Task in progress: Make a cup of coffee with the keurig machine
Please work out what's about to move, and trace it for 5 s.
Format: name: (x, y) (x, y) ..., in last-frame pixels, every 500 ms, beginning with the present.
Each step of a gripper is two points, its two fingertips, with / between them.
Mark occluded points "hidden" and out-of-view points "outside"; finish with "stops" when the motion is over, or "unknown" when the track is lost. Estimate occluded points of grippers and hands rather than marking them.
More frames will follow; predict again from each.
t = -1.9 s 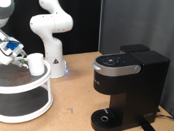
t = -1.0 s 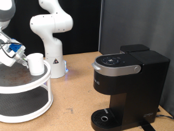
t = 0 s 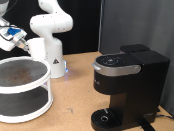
white mug: (37, 49) (47, 54) (60, 61) (69, 64) (73, 74) (78, 87) (82, 94) (88, 100) (96, 104) (100, 107) (100, 109)
robot gripper: (27, 49)/(27, 47) (38, 53)/(38, 51) (51, 59)/(51, 57) (60, 62)/(61, 60) (63, 72)/(64, 70) (70, 84)/(71, 82) (74, 91)/(75, 89) (80, 97)/(81, 95) (87, 101)/(88, 99) (91, 104)/(92, 102) (92, 107)/(93, 104)

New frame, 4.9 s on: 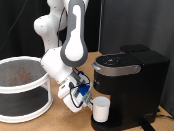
white mug: (100, 109) (101, 111) (98, 112) stops
robot gripper: (92, 106)/(93, 104) (92, 108)/(94, 103) (85, 109)/(88, 97) (76, 102)/(80, 87) (75, 93)/(78, 79) (79, 81)/(80, 67) (84, 66)/(84, 54) (92, 48)/(90, 40) (101, 33)/(97, 28) (111, 26)/(104, 24) (121, 19)/(111, 19)

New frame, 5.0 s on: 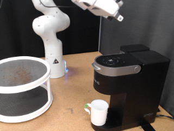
robot gripper: (121, 19)/(111, 19) (122, 22)/(108, 22) (122, 26)/(106, 25) (126, 28)/(107, 32) (130, 27)/(110, 32) (126, 35)/(107, 36) (116, 43)/(107, 43) (112, 55)/(108, 55) (113, 61)/(110, 60) stops

